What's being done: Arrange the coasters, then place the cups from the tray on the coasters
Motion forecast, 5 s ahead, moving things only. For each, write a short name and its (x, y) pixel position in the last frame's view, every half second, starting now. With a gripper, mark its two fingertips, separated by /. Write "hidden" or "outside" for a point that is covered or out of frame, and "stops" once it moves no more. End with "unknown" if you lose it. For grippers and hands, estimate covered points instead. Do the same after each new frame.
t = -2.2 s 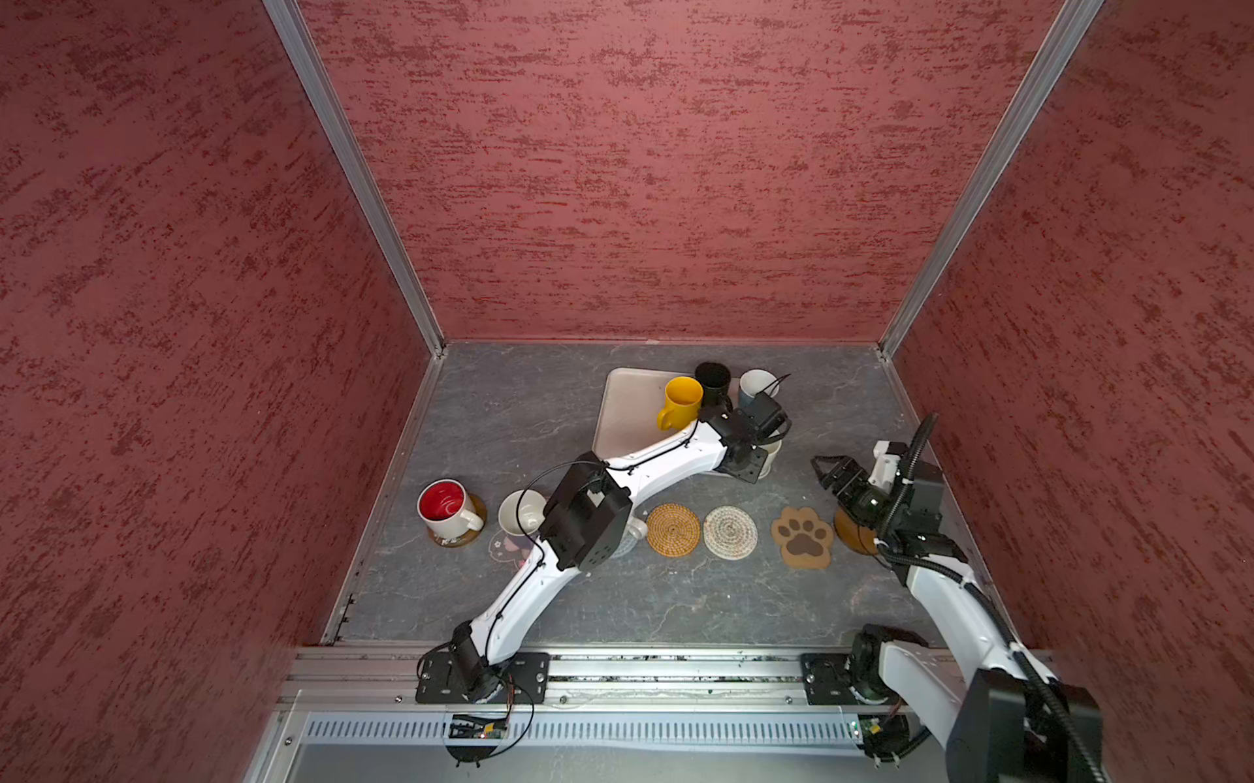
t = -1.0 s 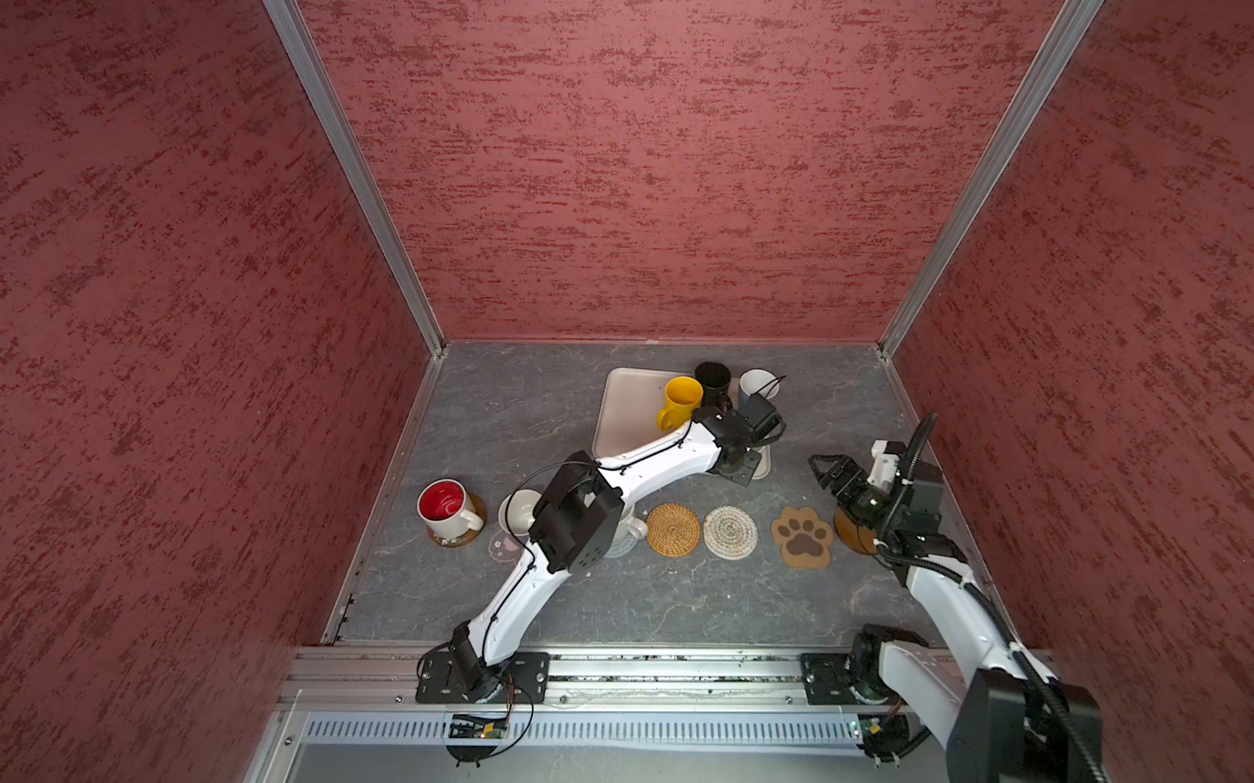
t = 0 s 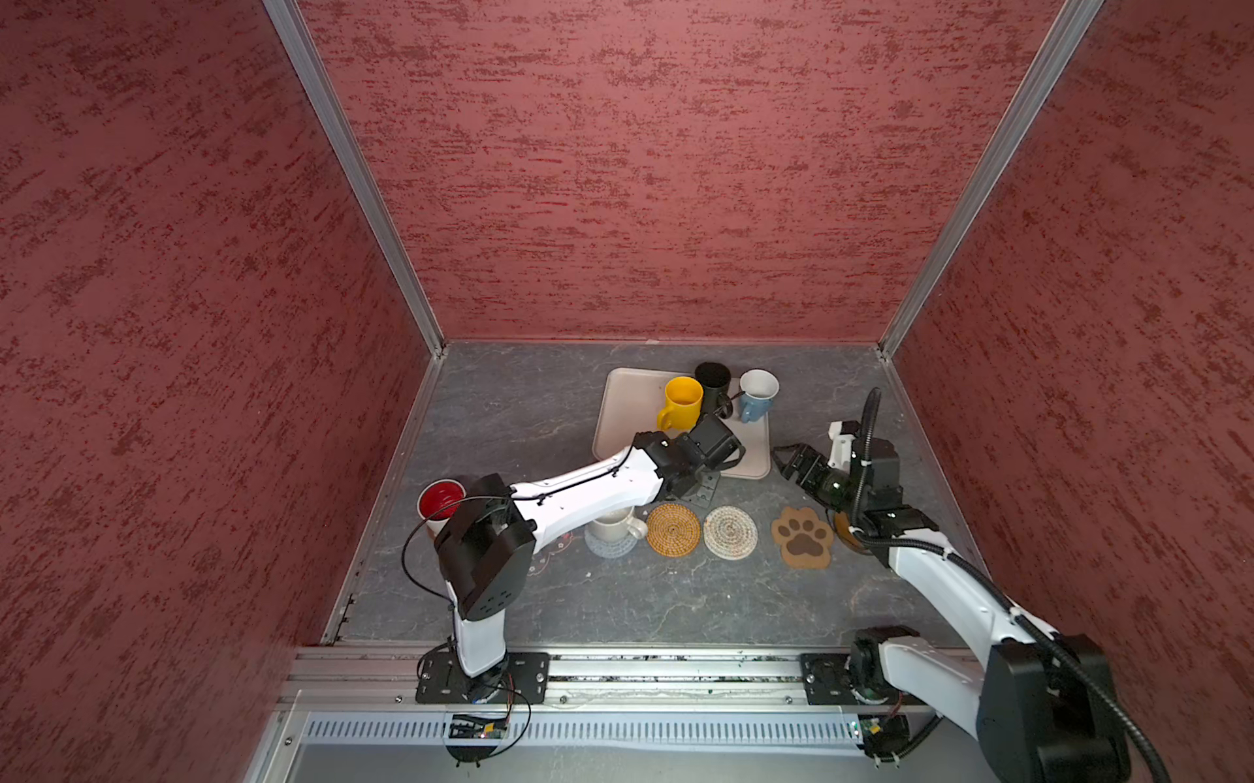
robot's left gripper: (689, 480)/(695, 483) (675, 506)/(681, 509) (669, 518)/(675, 520) (667, 527)/(673, 529) (668, 531)/(674, 533) (663, 536)/(669, 538) (661, 535)/(670, 538) (649, 526)/(684, 539) (642, 492)/(693, 512) (604, 468)/(657, 480) (571, 481)/(623, 485)
robot's right gripper: (771, 451)/(798, 471) (758, 445)/(787, 465) (752, 445)/(782, 465) (749, 449)/(779, 469) (747, 449)/(777, 469) (747, 450)/(777, 470) (745, 452)/(776, 473) (742, 445)/(773, 464) (752, 436)/(783, 453) (750, 422)/(783, 439) (747, 406)/(783, 424)

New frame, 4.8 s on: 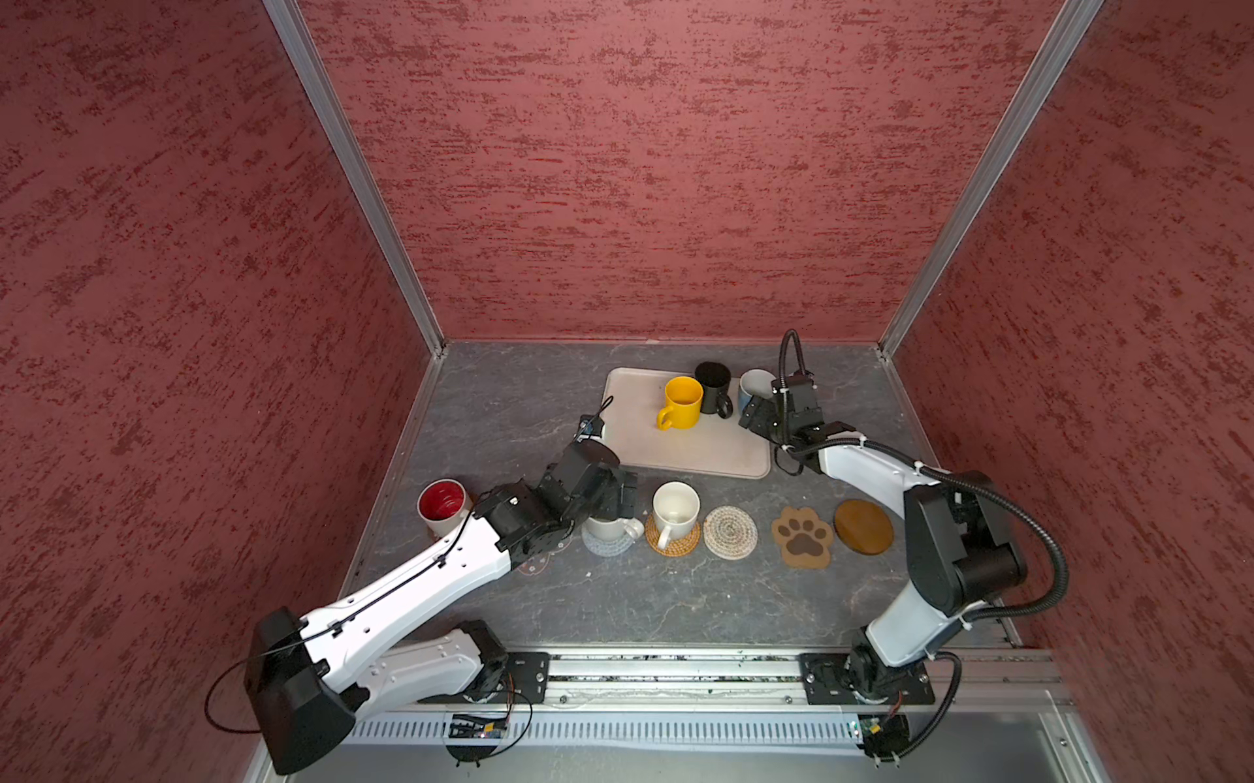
robot's left gripper: (582, 475)/(634, 482) (567, 482)/(618, 484) (568, 481)/(618, 483) (566, 486)/(615, 486) (565, 488)/(615, 487) (565, 491)/(614, 490) (562, 492)/(612, 491) (561, 493)/(612, 491) (561, 494)/(611, 492) (568, 490)/(617, 488) (574, 486)/(623, 486)
robot's right gripper: (747, 409)/(782, 427) (746, 400)/(782, 418) (751, 408)/(780, 421) (754, 414)/(777, 422) (753, 415)/(773, 420) (754, 420)/(767, 423) (756, 416)/(763, 417) (756, 416)/(762, 417) (757, 422)/(764, 423) (760, 425)/(766, 425) (757, 443)/(764, 443)

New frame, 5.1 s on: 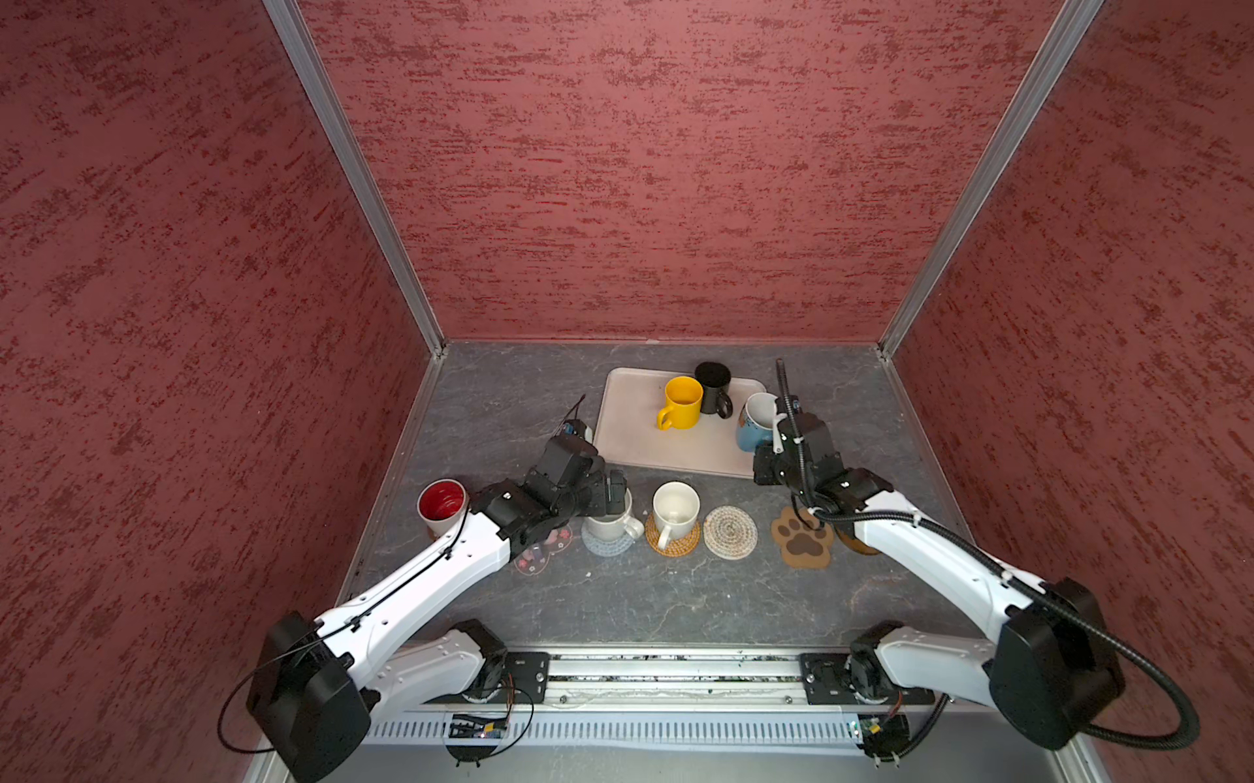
blue mug: (758, 423) (749, 458) (749, 491) (744, 505) (739, 512) stops
robot's left gripper: (576, 485)/(625, 485) (588, 473)/(636, 472) (596, 467)/(644, 466) stops
robot's right gripper: (757, 451)/(764, 450) (749, 487)/(757, 486) (750, 522)/(757, 521) (748, 541)/(755, 540) (744, 541)/(751, 539) (741, 538)/(748, 536) (741, 536)/(748, 534) (741, 533)/(747, 532) stops

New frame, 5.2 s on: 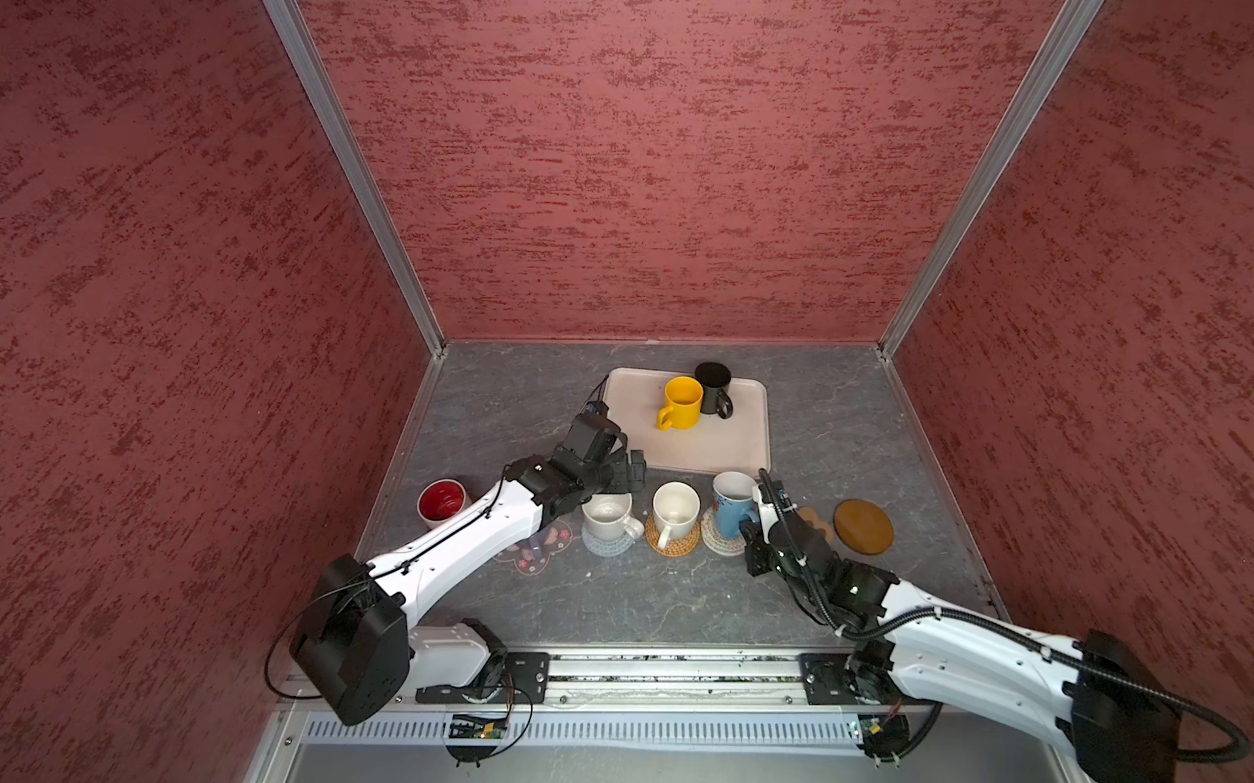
robot's left gripper: (597, 466)/(644, 466) (597, 466)/(644, 466) (597, 467)/(644, 466) (597, 467)/(644, 467) (597, 469)/(644, 468) (601, 466)/(648, 467) (626, 438)/(663, 442) (637, 421)/(668, 425) (644, 414)/(671, 418) (641, 413)/(676, 419) (629, 403)/(672, 404)
robot's right gripper: (740, 526)/(746, 524) (741, 526)/(748, 524) (737, 523)/(751, 520) (737, 531)/(755, 528) (731, 541)/(758, 535) (730, 542)/(757, 535) (720, 516)/(749, 508) (736, 478)/(761, 479) (746, 457)/(770, 461) (754, 435)/(773, 440) (734, 406)/(754, 409)

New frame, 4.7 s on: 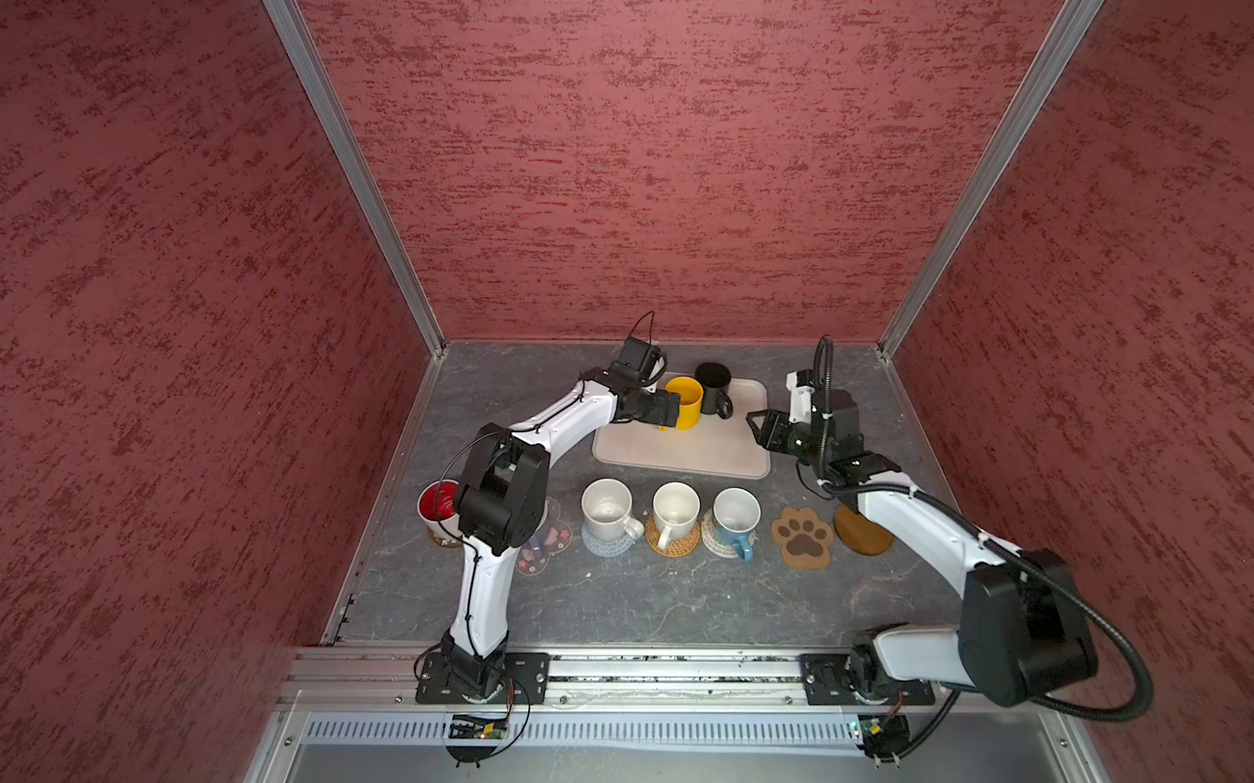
black mug: (713, 388) (713, 388) (713, 388) (713, 388) (715, 387) (719, 387) (726, 392) (741, 401) (768, 421) (793, 447) (797, 471)
robot's left gripper: (639, 407)/(677, 413) (625, 410)/(668, 410) (613, 410)/(659, 410) (588, 426)/(636, 429) (585, 428)/(632, 431) (584, 428)/(631, 431) (587, 433)/(633, 434) (597, 437)/(643, 439) (620, 443)/(666, 447) (636, 439)/(680, 442) (641, 430)/(685, 432)
robot's right gripper: (749, 416)/(766, 420) (730, 404)/(751, 406) (721, 403)/(741, 403) (712, 402)/(727, 401) (716, 407)/(724, 406) (717, 407)/(723, 406) (730, 419)/(737, 418) (743, 424)/(749, 423) (771, 451)/(779, 451) (794, 480)/(802, 481) (808, 498)/(816, 500)

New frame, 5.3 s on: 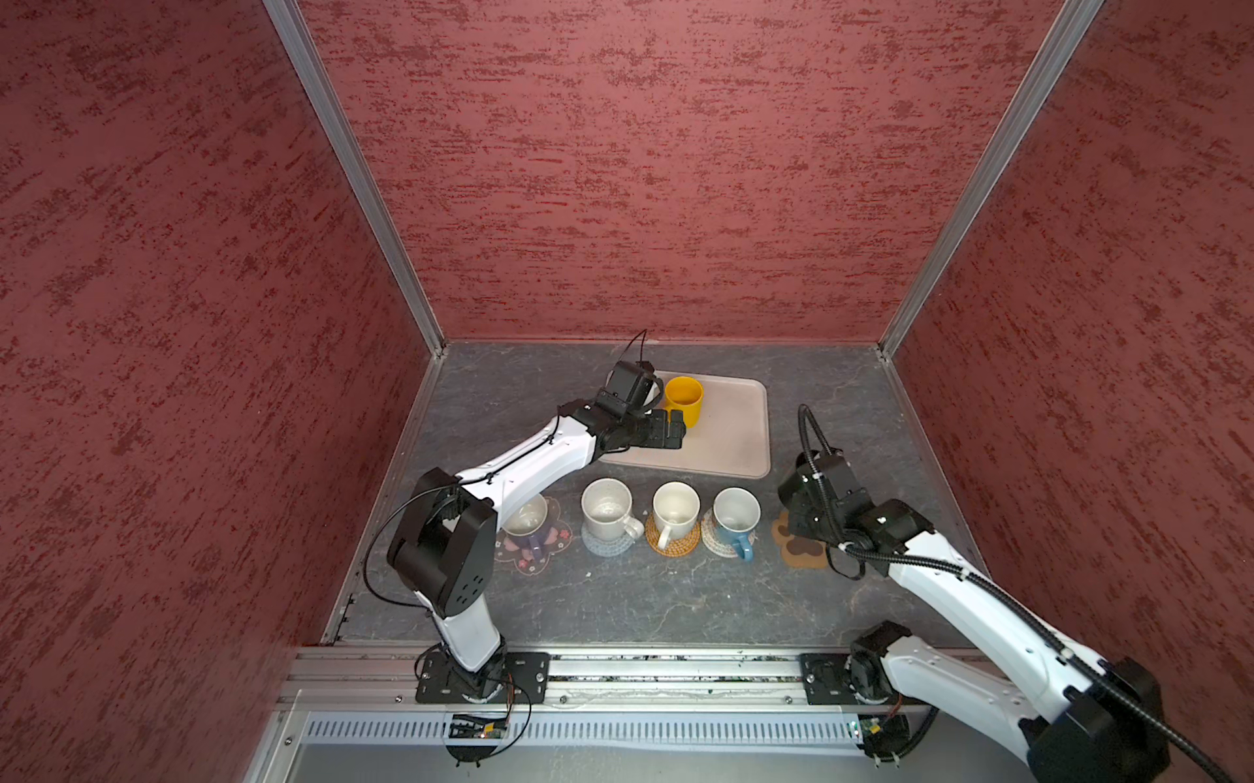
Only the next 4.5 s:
black mug: (799, 484) (804, 506) (807, 517) stops
robot's right gripper: (798, 512)/(806, 514) (799, 534)/(808, 536) (802, 547)/(810, 549) (803, 553)/(811, 555) (800, 550)/(808, 553) (794, 549)/(811, 555) (788, 541)/(816, 551) (777, 522)/(810, 531) (773, 506)/(808, 514) (773, 506)/(809, 512)

